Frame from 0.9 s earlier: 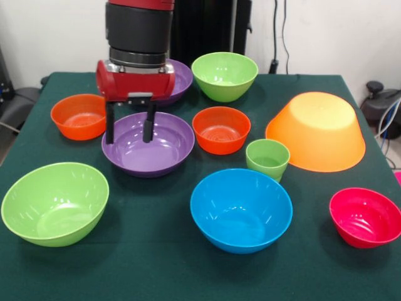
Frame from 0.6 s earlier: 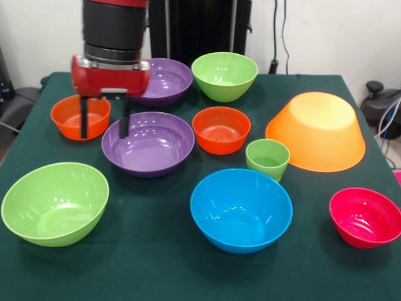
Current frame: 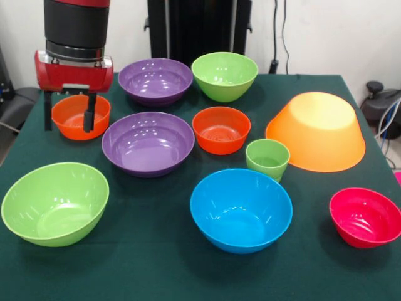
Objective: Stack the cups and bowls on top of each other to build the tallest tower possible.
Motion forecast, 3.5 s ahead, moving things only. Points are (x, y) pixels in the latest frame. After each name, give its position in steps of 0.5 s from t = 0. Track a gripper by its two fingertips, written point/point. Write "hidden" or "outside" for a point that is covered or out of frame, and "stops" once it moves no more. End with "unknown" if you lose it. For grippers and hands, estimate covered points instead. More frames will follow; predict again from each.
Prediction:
gripper: (87, 130)/(60, 130) (96, 137)/(70, 138) (107, 134)/(81, 134) (110, 135)/(84, 136) (110, 136)/(85, 136) (113, 138)/(88, 139) (118, 142)/(93, 143) (120, 143)/(96, 144)

